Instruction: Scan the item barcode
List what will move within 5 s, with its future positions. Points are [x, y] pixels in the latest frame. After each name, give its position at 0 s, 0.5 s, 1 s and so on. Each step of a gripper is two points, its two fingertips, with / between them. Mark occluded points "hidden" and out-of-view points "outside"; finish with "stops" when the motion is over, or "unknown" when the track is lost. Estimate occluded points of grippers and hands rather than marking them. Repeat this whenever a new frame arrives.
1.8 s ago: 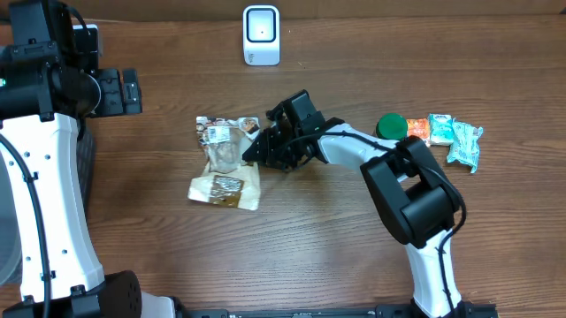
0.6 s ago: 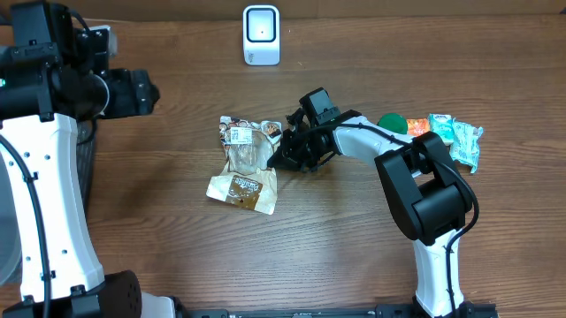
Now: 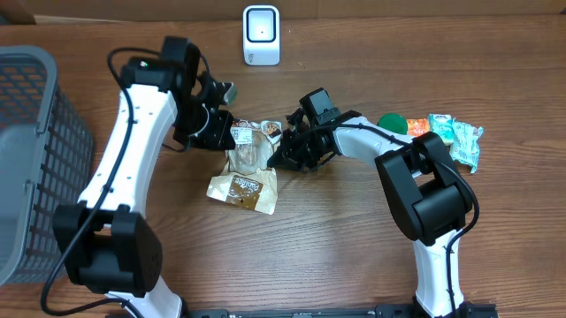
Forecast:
beige and brown snack pouch: [247, 164] [247, 164] [246, 165] [245, 168] [244, 170] [244, 170] [247, 169] [232, 172] [230, 176] [247, 173] [256, 171]
robot's left gripper: [230, 146]/[230, 146] [241, 170]/[242, 170] [241, 175]/[241, 175] [245, 173]/[245, 173] [221, 154]/[221, 154] [229, 153]/[229, 153] [233, 158]/[233, 158] [231, 154]/[231, 154] [233, 155]/[233, 155] [235, 161]/[235, 161] [238, 162]/[238, 162]
robot's right gripper: [272, 166]/[272, 166] [272, 165]/[272, 165] [270, 164]/[273, 165] [265, 160]/[275, 164] [264, 160]/[275, 164] [264, 160]/[275, 164] [263, 160]/[274, 165] [249, 170]/[260, 173] [260, 163]/[269, 168] [258, 138]/[265, 141] [273, 148]/[295, 159]

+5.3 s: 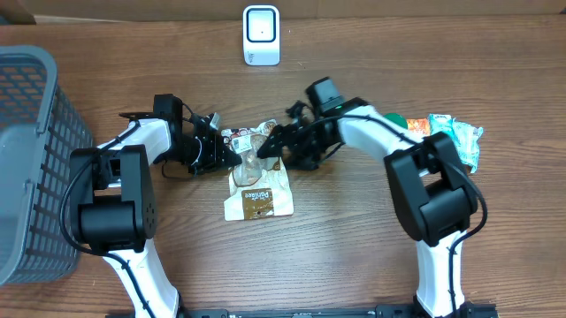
beige and brown snack pouch: [256, 171] [253, 171] [264, 163] [264, 158] [272, 131] [292, 112] [304, 101] [296, 7] [293, 13] [281, 23] [279, 25]
robot's left gripper: [238, 162]/[238, 162] [238, 162]/[238, 162] [239, 162]/[239, 162] [208, 144]/[208, 144] [138, 114]/[178, 106] stops
robot's right gripper: [258, 160]/[281, 167] [254, 169]/[259, 170] [268, 157]/[269, 157] [266, 158]/[267, 158] [277, 122]/[277, 122] [300, 115]/[300, 115] [313, 50]/[313, 50] outside [295, 9]/[295, 9] [283, 22]/[283, 22] [284, 23]/[284, 23]

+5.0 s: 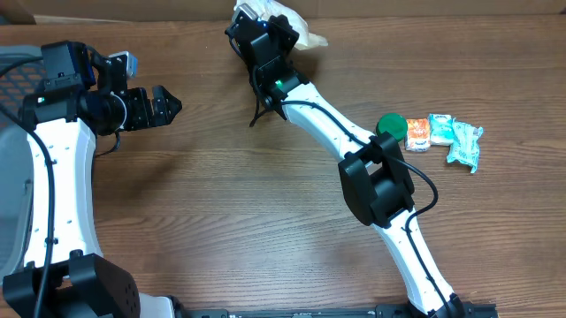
beige and brown snack pouch: [279, 25] hidden [446, 87] [443, 138] [439, 163] stops
small orange packet: [417, 134] hidden [417, 134] [412, 130] [408, 125] stops
robot's right gripper: [284, 23]/[284, 23] [295, 19]/[295, 19] [453, 85]/[453, 86] [465, 125]/[469, 128] [449, 129]/[472, 147] [409, 148]/[456, 148] [410, 149]/[460, 145] [402, 130]/[456, 109] [388, 179]/[437, 161] [380, 190]/[424, 174] [381, 189]/[425, 174]

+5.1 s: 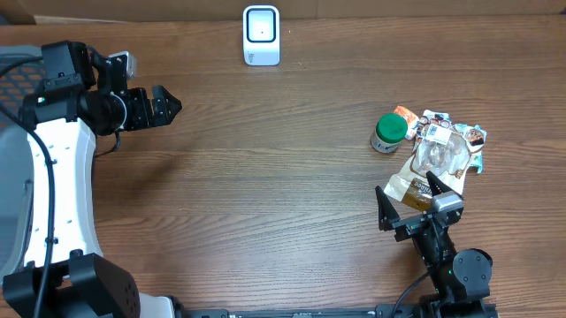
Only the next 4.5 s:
robot's left gripper: [135, 114]/[176, 107] [135, 114]/[176, 107] [130, 110]/[172, 103] [97, 114]/[154, 111] [117, 103]/[179, 122] [150, 151]/[203, 171] [165, 176]/[211, 193] stops

